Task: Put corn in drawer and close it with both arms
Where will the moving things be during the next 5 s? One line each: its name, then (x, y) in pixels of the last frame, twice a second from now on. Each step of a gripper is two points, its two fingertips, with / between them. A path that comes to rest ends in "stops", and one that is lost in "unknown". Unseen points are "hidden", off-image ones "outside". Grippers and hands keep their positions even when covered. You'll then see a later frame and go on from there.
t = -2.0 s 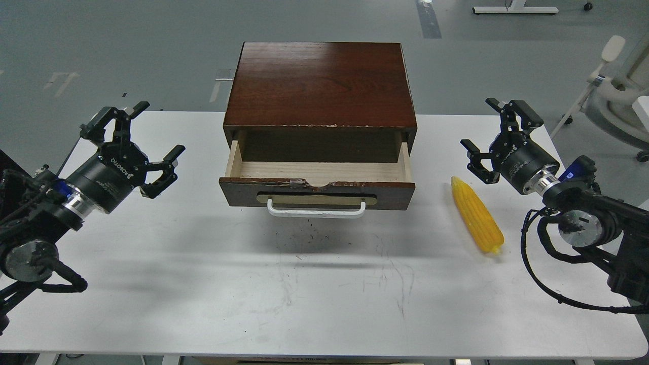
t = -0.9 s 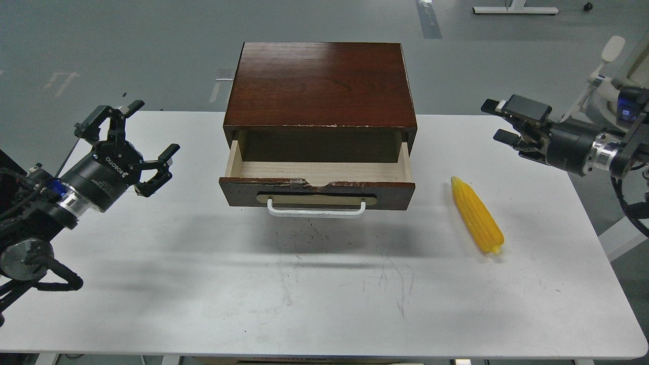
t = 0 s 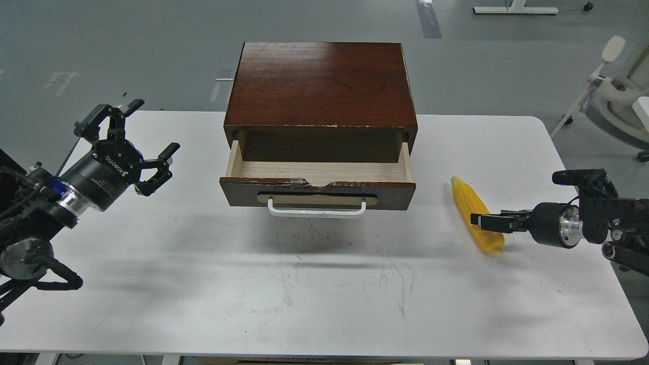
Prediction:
yellow corn cob: (477, 215) (474, 202) (465, 55) (312, 104) (302, 142) (309, 155) (328, 161) (328, 168) stops
robot's left gripper: (134, 98)/(170, 137) (134, 98)/(170, 137) (134, 98)/(170, 137) (127, 90)/(164, 130) (125, 90)/(162, 130) (122, 88)/(160, 128) (122, 88)/(160, 128) (125, 92)/(163, 132) (125, 94)/(162, 133) (109, 42)/(139, 89) (284, 130)/(271, 128)
robot's right gripper: (476, 218)/(491, 216) (478, 210)/(479, 210) (466, 56)/(468, 55) (332, 117)/(333, 115) (325, 152)/(325, 148) (328, 176)/(334, 143) (316, 151)/(329, 110) outside (507, 65)/(491, 103) (500, 107)/(482, 142) (500, 114)/(483, 149)

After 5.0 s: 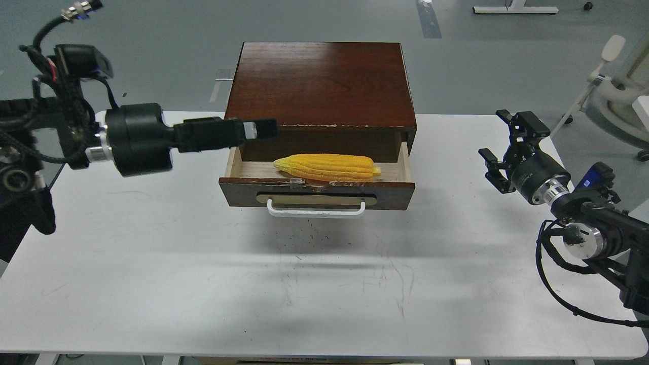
yellow corn cob: (328, 168) (328, 168) (328, 168) (328, 168) (328, 168) (328, 157) (328, 143) hidden hidden hidden hidden
wooden drawer with white handle: (317, 176) (317, 176) (317, 176) (317, 176) (317, 176) (318, 167) (319, 151) (319, 137) stops
robot's left gripper: (288, 135)/(275, 131) (336, 247)/(336, 247) (315, 249)/(315, 249) (310, 227)/(310, 227) (310, 221)/(310, 221) (306, 206)/(306, 206) (304, 179)/(304, 179) (299, 165)/(299, 165) (299, 168)/(299, 168) (255, 97)/(265, 133) (144, 69)/(170, 109)
robot's right gripper: (501, 114)/(483, 149) (502, 125)/(485, 159) (500, 129)/(484, 164) (500, 131)/(483, 165) (501, 134)/(485, 168) (502, 136)/(485, 170) (503, 137)/(487, 171) (504, 139)/(488, 173) (504, 140)/(488, 174) (505, 137)/(488, 171) (497, 133)/(479, 168)

